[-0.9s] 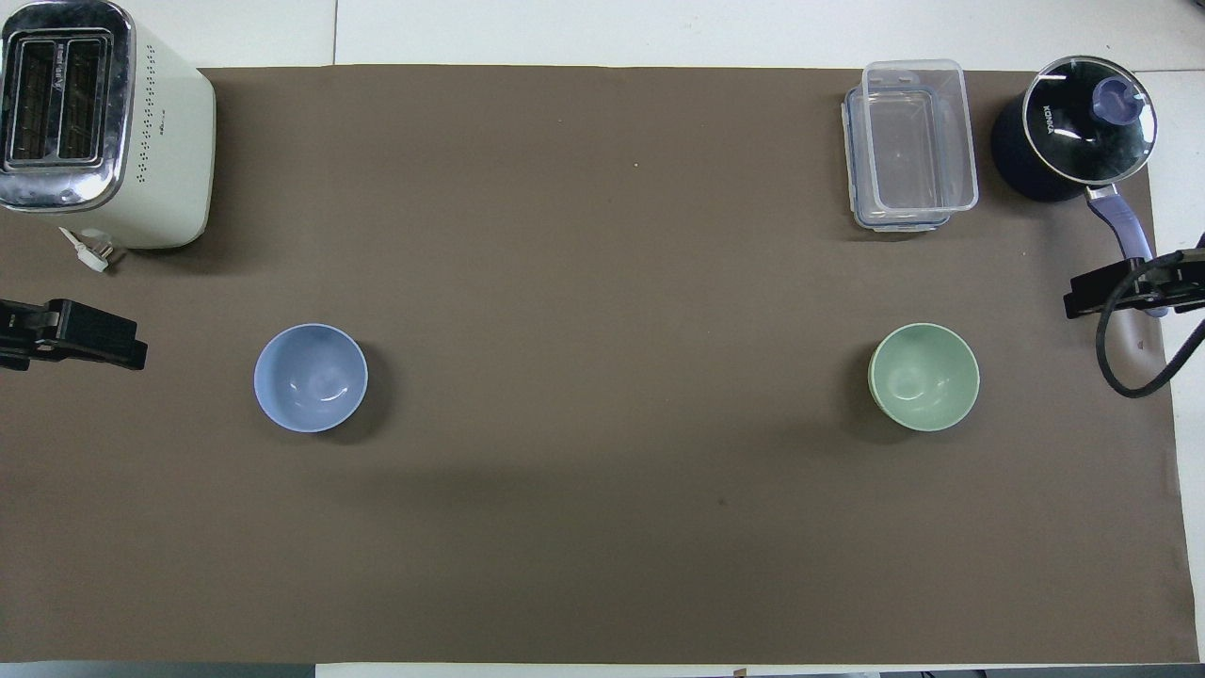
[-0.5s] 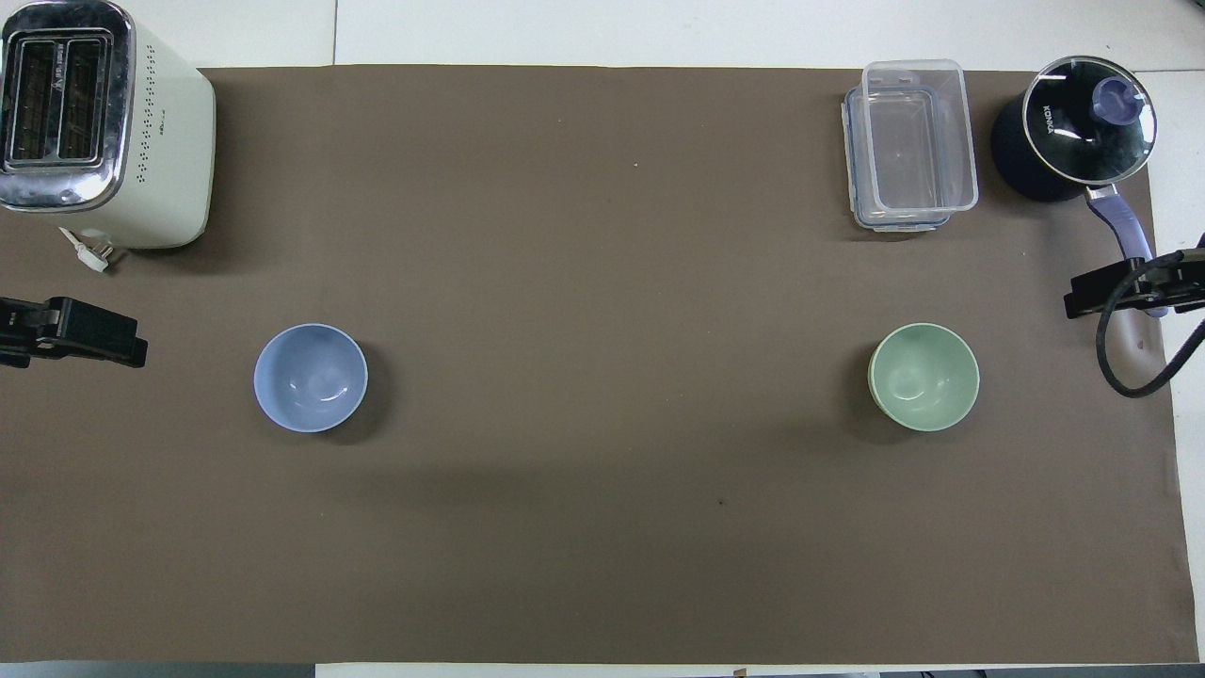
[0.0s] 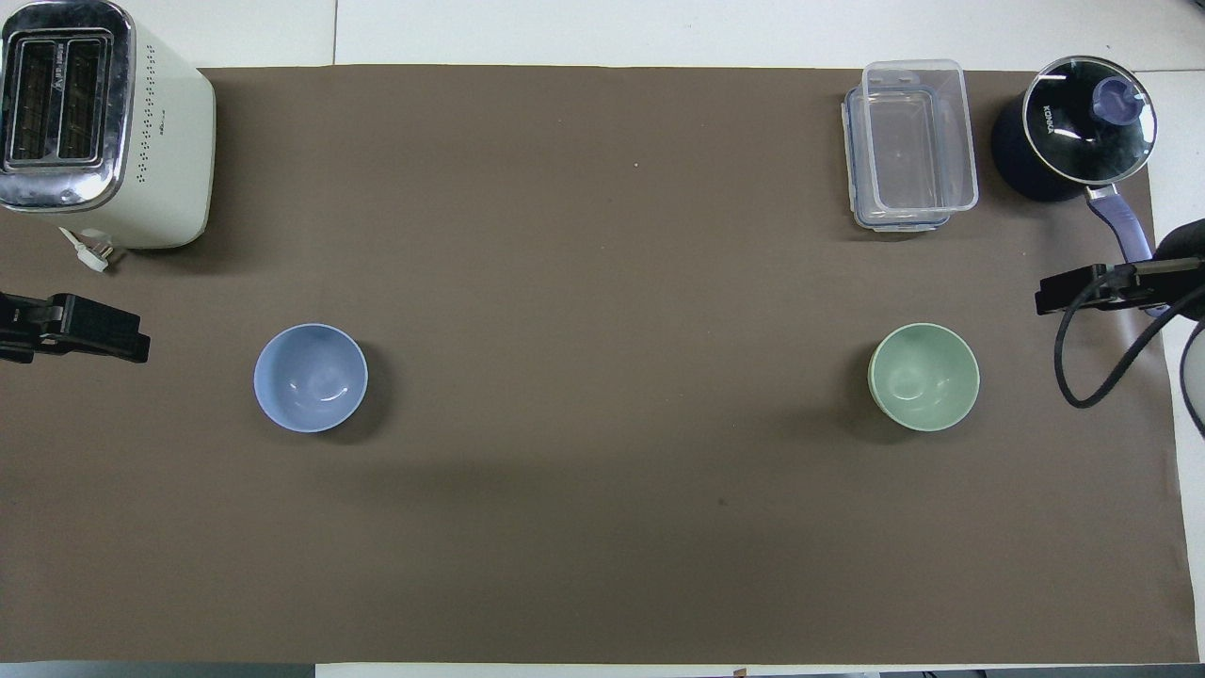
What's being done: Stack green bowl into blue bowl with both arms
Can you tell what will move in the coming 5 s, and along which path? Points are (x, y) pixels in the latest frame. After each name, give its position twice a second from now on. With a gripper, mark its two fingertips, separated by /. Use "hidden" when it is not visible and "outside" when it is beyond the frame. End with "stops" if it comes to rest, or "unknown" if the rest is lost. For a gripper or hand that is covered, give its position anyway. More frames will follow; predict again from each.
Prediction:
blue bowl: (311, 377) (311, 377) (311, 377) (311, 377) (311, 377) (311, 369) (511, 376) (595, 390) (605, 396) stops
green bowl: (924, 377) (924, 377) (924, 377) (921, 377) (933, 362) (938, 344) (911, 337) (900, 335) (898, 335) (802, 329) (662, 327)
robot's left gripper: (134, 341)/(26, 343) (207, 336)/(123, 338) (266, 347)/(196, 343) (277, 359)/(221, 351) (278, 371)/(249, 366) (265, 348)/(263, 348) (479, 350)/(476, 349) (550, 383)/(547, 383) (562, 386)/(545, 384) (453, 307)/(372, 319) (197, 322)/(108, 328)
robot's right gripper: (1137, 298)/(1042, 303) (1023, 327)/(950, 332) (983, 349)/(920, 358) (976, 363)/(942, 370) (970, 359)/(967, 359) (986, 335)/(981, 336) (955, 333)/(950, 333) (953, 333)/(949, 334) (953, 333)/(949, 334) (928, 321)/(923, 321) (697, 337)/(693, 336)

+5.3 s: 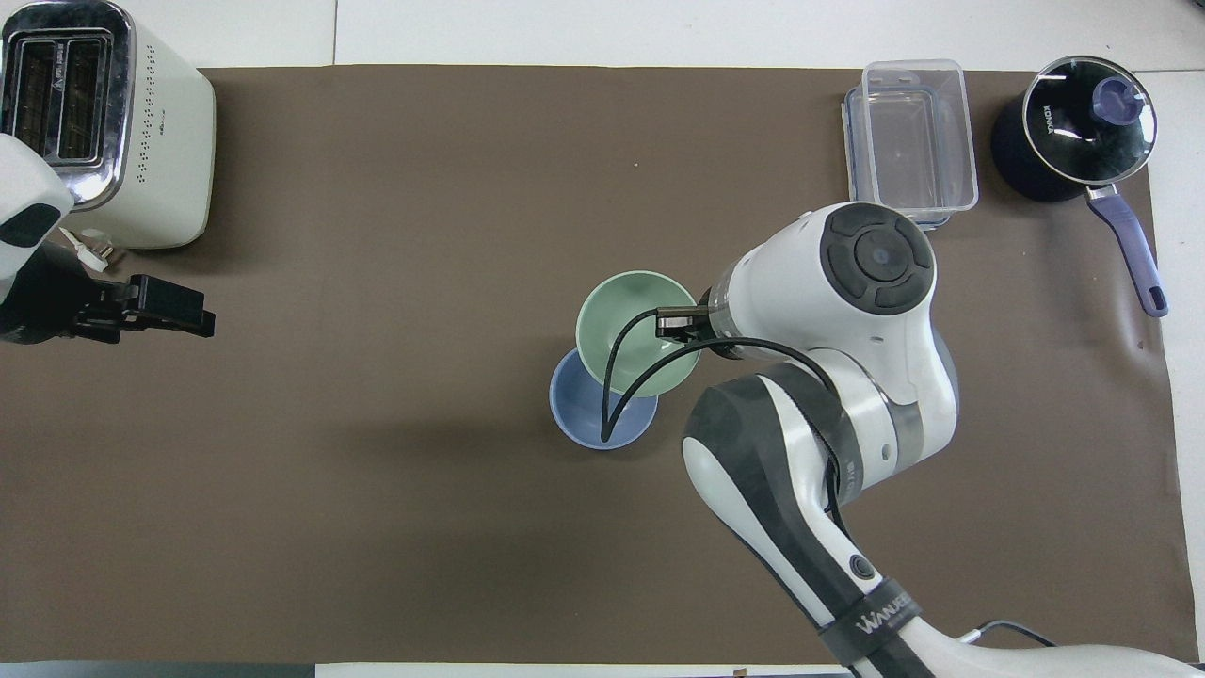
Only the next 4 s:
green bowl: (638, 333) (610, 383) (595, 397) (599, 394) stops
robot's left gripper: (173, 336)/(74, 339) (153, 328)/(49, 330) (152, 320)/(48, 319) (155, 319)/(51, 317) (157, 318)/(53, 317) (165, 319)/(62, 317) stops
robot's right gripper: (681, 360)/(677, 360) (661, 388)/(657, 388) (650, 400)/(646, 400) (652, 396)/(649, 396) (663, 399)/(644, 398) (730, 355)/(658, 351) (986, 305)/(890, 293) (1121, 323)/(1015, 313) (1143, 316)/(1040, 309)

